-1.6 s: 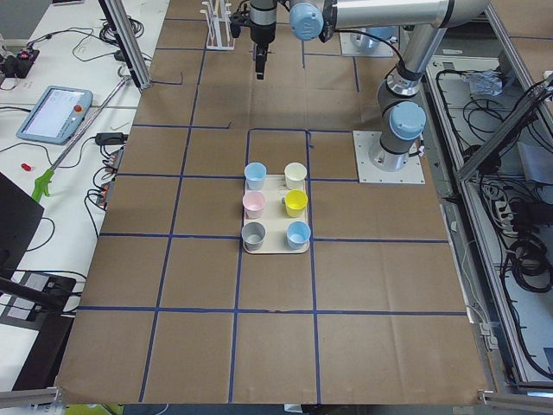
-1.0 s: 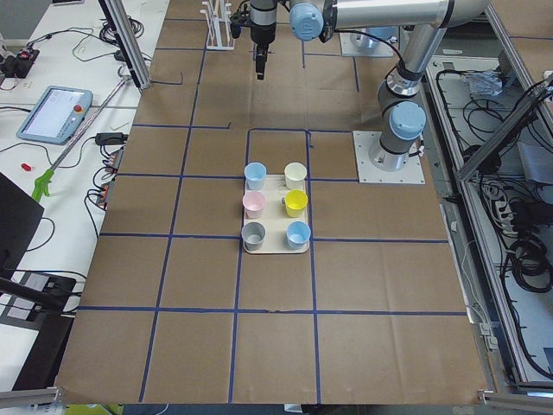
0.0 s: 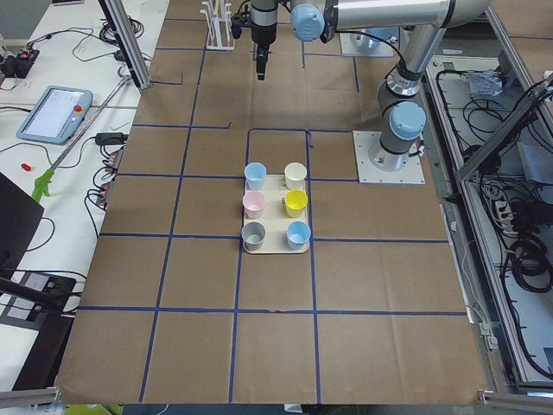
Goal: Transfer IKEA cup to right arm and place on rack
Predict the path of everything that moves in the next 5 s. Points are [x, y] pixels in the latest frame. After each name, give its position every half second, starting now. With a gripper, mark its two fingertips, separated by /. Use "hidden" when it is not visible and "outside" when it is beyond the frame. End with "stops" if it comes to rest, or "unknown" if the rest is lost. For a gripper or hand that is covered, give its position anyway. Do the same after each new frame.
robot's left gripper: [261, 80]/[264, 63] [261, 83]/[264, 65] [258, 99]/[260, 80] [254, 126]/[258, 106] [254, 144]/[257, 123] [252, 156]/[255, 136] [251, 168]/[254, 148] [256, 175]/[258, 155] [257, 175]/[259, 156] [257, 174]/[259, 162] [258, 172]/[258, 171]

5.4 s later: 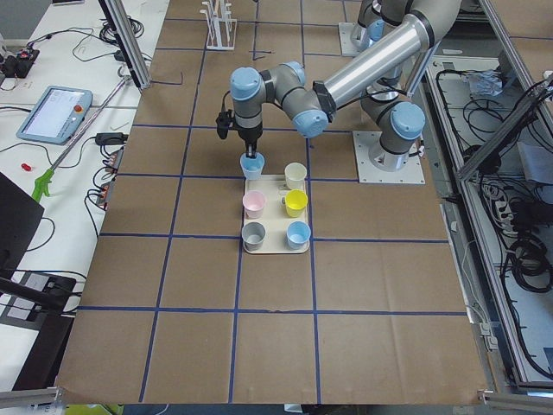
light blue cup: [252, 166] [239, 141] [227, 115] [215, 86] [203, 57] [213, 48] [223, 39] [229, 31] [233, 25] stops
robot's left gripper: [253, 157]/[253, 157] [241, 131]/[241, 130] [228, 103]/[228, 103] [211, 71]/[211, 70] [210, 49]/[211, 49] [221, 43]/[221, 43] [233, 38]/[234, 37] [241, 29]/[241, 28] [245, 25]/[245, 24] stops
robot's right gripper: outside/[254, 2] [243, 2]/[254, 12] outside/[255, 13] outside/[250, 11] outside/[251, 18] outside/[251, 21] [239, 3]/[251, 23] [236, 5]/[248, 25] [233, 6]/[245, 26] [232, 7]/[244, 27] [230, 10]/[242, 30]

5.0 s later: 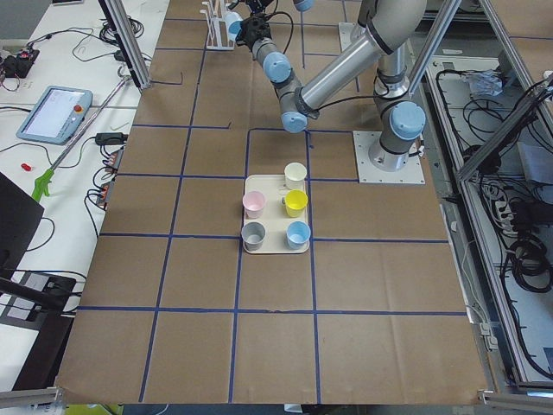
light blue cup: [234, 24] [234, 24] [234, 24] [234, 24] [234, 24] [234, 24] [233, 24] [227, 21] [220, 11] [213, 4] [206, 2]
robot's left gripper: [245, 25]/[245, 24] [245, 25]/[246, 24] [245, 24]/[245, 24] [244, 24]/[245, 24] [238, 27]/[249, 22] [231, 34]/[252, 22] [219, 50]/[238, 35] [202, 67]/[218, 49] [191, 71]/[202, 52] [214, 71]/[220, 52] [248, 78]/[252, 60]
robot's right gripper: [230, 10]/[242, 30] [226, 15]/[238, 34] [226, 18]/[237, 35] [226, 20]/[236, 34] [226, 20]/[236, 34] [226, 19]/[235, 34] [224, 19]/[233, 32] [218, 13]/[224, 23] outside/[213, 3] outside outside

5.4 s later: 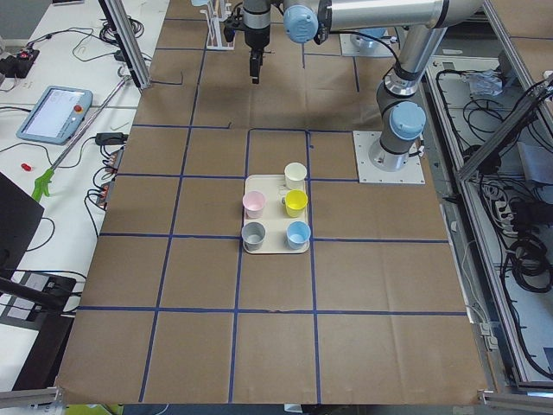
light blue cup: [200, 0] [201, 7] [202, 14] [203, 18] stops
cream cup: [296, 176] [296, 176] [296, 176] [296, 176] [296, 176] [296, 176] [295, 176] [294, 177] [293, 178] [276, 165] [258, 151]
robot's left gripper: [256, 84]/[259, 67] [266, 109]/[267, 91] [284, 147]/[283, 126] [292, 163]/[290, 142] [290, 170]/[289, 149] [292, 173]/[291, 153] [294, 176]/[293, 156] [294, 173]/[293, 162] [292, 168]/[292, 168] [282, 165]/[282, 164] [261, 140]/[261, 140]
robot's right gripper: outside outside [196, 5]/outside [197, 8]/outside [194, 3]/outside outside outside outside outside outside outside

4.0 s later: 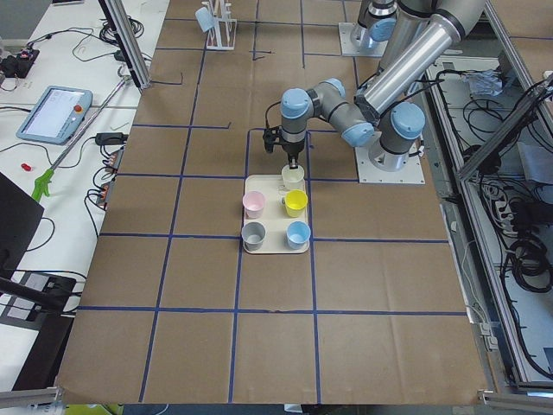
cream cup: [293, 178] [275, 164] [257, 150] [234, 124] [207, 92] [196, 69] [205, 56] [214, 44] [217, 38] [219, 33] [220, 32]
robot's left gripper: [292, 168]/[292, 168] [281, 165]/[281, 164] [260, 140]/[260, 139] [235, 125]/[236, 124] [209, 85]/[209, 85] [193, 53]/[193, 53] [209, 48]/[210, 47] [224, 41]/[225, 41] [228, 34]/[229, 34] stops
robot's right gripper: outside outside outside outside outside outside outside/[231, 4] outside/[232, 9] outside/[232, 10] [223, 1]/[235, 20] [224, 5]/[236, 24]

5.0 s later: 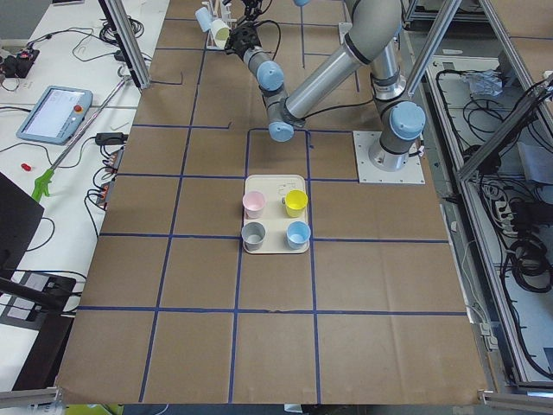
robot's left gripper: [231, 32]/[232, 31] [231, 32]/[232, 31] [231, 32]/[232, 32] [231, 32]/[232, 31] [231, 32]/[232, 31] [231, 32]/[232, 31] [232, 32]/[232, 31] [232, 32]/[232, 31] [231, 32]/[233, 30] [226, 35]/[238, 27] [220, 42]/[239, 30]
robot's right gripper: [224, 5]/[236, 24] [226, 12]/[239, 30] [222, 17]/[236, 35] [216, 21]/[230, 38] [213, 26]/[227, 42] stops

